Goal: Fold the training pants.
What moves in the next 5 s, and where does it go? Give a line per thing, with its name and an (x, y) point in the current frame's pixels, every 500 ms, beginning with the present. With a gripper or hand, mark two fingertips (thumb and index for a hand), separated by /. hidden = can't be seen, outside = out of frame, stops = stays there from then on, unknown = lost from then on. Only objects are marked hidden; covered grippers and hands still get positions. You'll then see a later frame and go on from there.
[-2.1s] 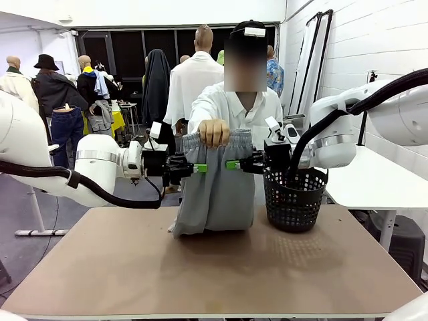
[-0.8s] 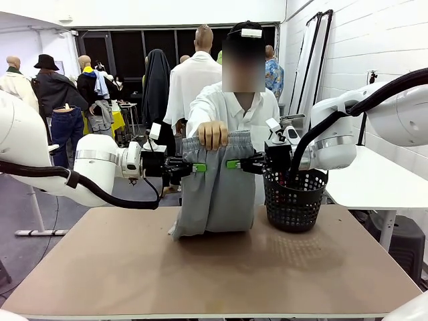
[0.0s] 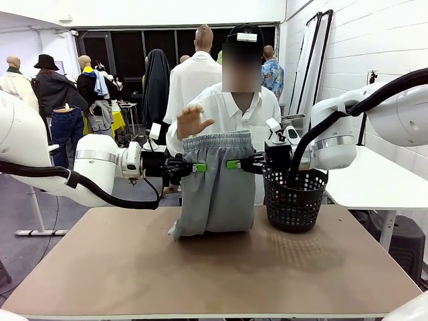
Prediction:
hand on the left: (214, 121)/(203, 109) (204, 153)/(196, 151) (194, 186)/(189, 192) (192, 201)/(189, 211) (193, 205)/(192, 215) (194, 204)/(195, 213) (196, 202)/(198, 210) (195, 196)/(198, 204) (191, 186)/(195, 193) (191, 167)/(193, 173) (193, 156)/(196, 160)
hand on the right: outside outside (243, 199)/(245, 209) (241, 200)/(243, 210) (238, 203)/(239, 212) (237, 200)/(236, 209) (236, 198)/(235, 206) (239, 193)/(237, 200) (243, 185)/(240, 192) (245, 165)/(243, 171) (246, 154)/(243, 159)

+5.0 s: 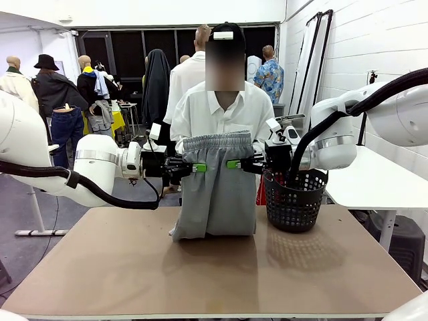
hand on the left: (193, 156)/(196, 160) (194, 153)/(197, 157) (194, 150)/(197, 153) (195, 149)/(197, 152) (195, 148)/(197, 151) (195, 147)/(197, 150) (196, 144)/(197, 145) (197, 141)/(197, 140) (199, 138)/(197, 135) (196, 137)/(197, 135) (194, 136)/(196, 136)
hand on the right: (246, 154)/(243, 159) (245, 151)/(243, 156) (245, 148)/(242, 152) (245, 147)/(242, 150) (245, 146)/(243, 149) (245, 145)/(243, 148) (246, 143)/(245, 144) (247, 141)/(247, 139) (247, 138)/(249, 134) (244, 136)/(244, 133) (241, 134)/(240, 132)

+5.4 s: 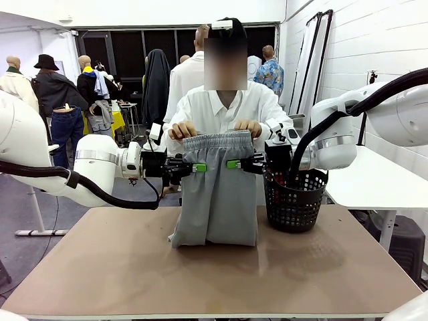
hand on the left: (193, 135)/(195, 136) (190, 136)/(193, 136) (188, 136)/(190, 137) (211, 128)/(204, 131) (219, 134)/(215, 140) (218, 143)/(219, 151) stops
hand on the right: (239, 132)/(236, 130) (236, 134)/(233, 137) (233, 136)/(230, 144) (229, 132)/(231, 144) (228, 128)/(231, 143) (232, 119)/(234, 127) (240, 114)/(241, 105) (249, 154)/(251, 155) (256, 186)/(259, 194) outside outside

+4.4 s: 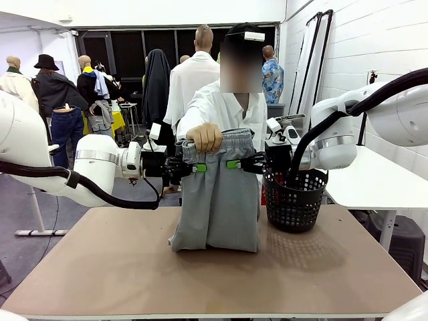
robot's left gripper: (206, 168)/(206, 167) (206, 168)/(206, 167) (206, 168)/(206, 167) (206, 169)/(206, 166) (204, 172)/(205, 163) (201, 174)/(203, 161) (201, 173)/(202, 160) (194, 172)/(194, 159) (188, 173)/(187, 160) (183, 172)/(180, 159) (179, 170)/(176, 157)
robot's right gripper: (227, 163)/(227, 164) (227, 163)/(227, 164) (227, 163)/(227, 164) (227, 162)/(227, 165) (229, 159)/(232, 167) (231, 158)/(234, 168) (233, 157)/(235, 168) (240, 157)/(241, 168) (250, 157)/(250, 168) stops

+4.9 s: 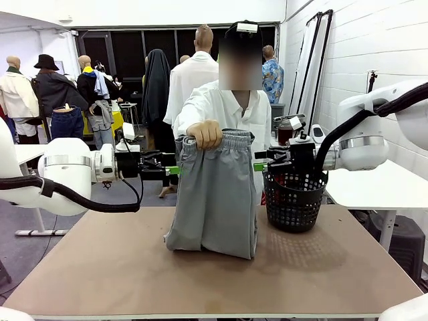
hand on the left: (217, 140)/(217, 146) (216, 142)/(215, 148) (215, 143)/(215, 149) (215, 144)/(215, 150) (215, 144)/(214, 150) (214, 144)/(213, 150) (212, 144)/(211, 151) (213, 146)/(212, 152) (214, 147)/(213, 153) stops
robot's left gripper: (179, 170)/(176, 157) (181, 172)/(179, 158) (181, 174)/(180, 160) (181, 174)/(180, 160) (181, 174)/(180, 160) (180, 173)/(180, 160) (178, 170)/(177, 156) (181, 169)/(180, 155) (184, 173)/(185, 159) (188, 174)/(189, 159) (192, 174)/(193, 159)
robot's right gripper: (254, 156)/(254, 167) (250, 157)/(251, 166) (247, 160)/(249, 169) (244, 164)/(247, 173) (241, 165)/(243, 175) (239, 164)/(237, 173) (240, 159)/(233, 168) (240, 160)/(233, 170) (244, 159)/(235, 170) (240, 159)/(232, 169) (236, 161)/(230, 172)

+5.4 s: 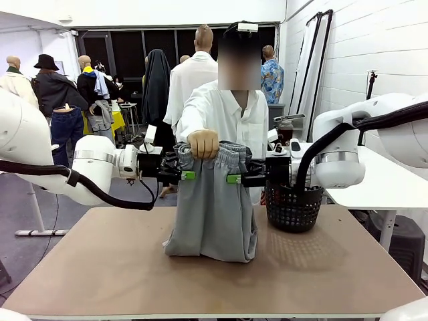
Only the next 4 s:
hand on the left: (215, 150)/(213, 158) (215, 150)/(213, 158) (216, 150)/(214, 158) (216, 150)/(214, 158) (217, 150)/(216, 159) (220, 150)/(218, 159) (221, 152)/(219, 160) stops
robot's left gripper: (196, 175)/(198, 161) (197, 176)/(199, 162) (197, 176)/(200, 162) (201, 177)/(204, 163) (207, 176)/(208, 164) (212, 172)/(212, 166) (215, 170)/(215, 169) stops
robot's right gripper: (231, 167)/(227, 178) (231, 167)/(228, 177) (227, 169)/(225, 179) (227, 168)/(222, 177) (225, 167)/(220, 176) (229, 164)/(226, 168) (227, 168)/(227, 169) stops

